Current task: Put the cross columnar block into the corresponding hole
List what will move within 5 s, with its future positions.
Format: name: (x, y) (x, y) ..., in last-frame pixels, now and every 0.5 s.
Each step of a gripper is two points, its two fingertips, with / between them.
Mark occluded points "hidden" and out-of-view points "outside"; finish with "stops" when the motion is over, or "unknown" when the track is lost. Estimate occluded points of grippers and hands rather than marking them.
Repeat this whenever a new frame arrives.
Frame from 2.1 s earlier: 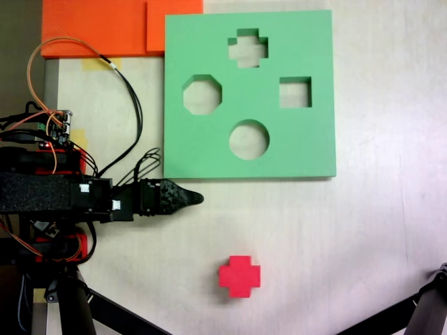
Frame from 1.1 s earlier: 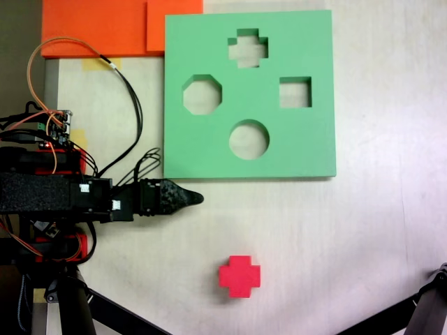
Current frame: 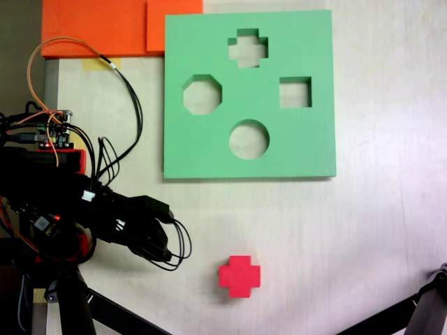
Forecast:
red cross-shaped block: (240, 276) (240, 276) (240, 276) (240, 276) (240, 276) (243, 273) (244, 267) (226, 247) (217, 179) (225, 78) (232, 61)
gripper: (175, 243)/(154, 219) (184, 246)/(154, 215) (207, 269)/(166, 222) (251, 290)/(199, 233) (261, 292)/(212, 237) (258, 290)/(213, 240) (241, 275)/(209, 239) (225, 257)/(193, 223) (208, 188)/(165, 165) (243, 82)/(198, 78) (256, 51)/(214, 50)

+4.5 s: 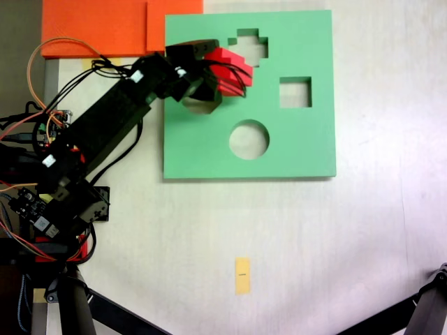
red cross-shaped block: (226, 71) (233, 60) (240, 49) (242, 41) (243, 36) (247, 38) (248, 41) (249, 42) (251, 36) (253, 31) (253, 32)
gripper: (244, 78)/(200, 75) (256, 51)/(214, 50) (265, 37)/(223, 42) (267, 41)/(225, 44) (272, 31)/(229, 34) (275, 35)/(233, 37) (275, 40)/(232, 41) (277, 42)/(234, 43) (283, 36)/(240, 37) (281, 31)/(239, 36) (285, 19)/(242, 24)

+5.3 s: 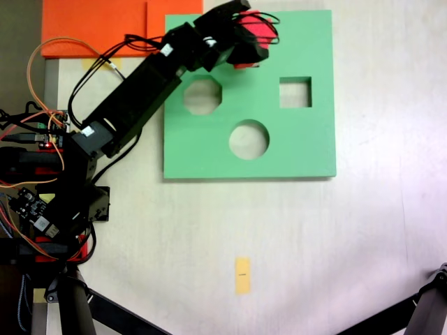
red cross-shaped block: (250, 38) (253, 56) (263, 56) (259, 47) (256, 38) (253, 34) (246, 39) (245, 40) (247, 43) stops
gripper: (281, 30)/(237, 34) (284, 50)/(239, 51) (293, 47)/(250, 49) (276, 51)/(232, 54) (272, 45)/(229, 46) (273, 34)/(229, 36) (263, 40)/(219, 42) (263, 43)/(219, 45) (266, 47)/(222, 49) (275, 32)/(199, 44) (262, 158)/(204, 143)

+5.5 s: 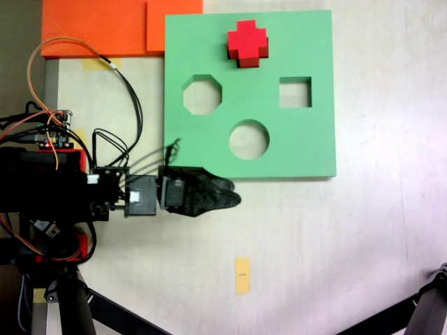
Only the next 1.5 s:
gripper: (246, 189)/(227, 185) (205, 203)/(178, 204) (199, 204)/(171, 204) (199, 204)/(171, 204)

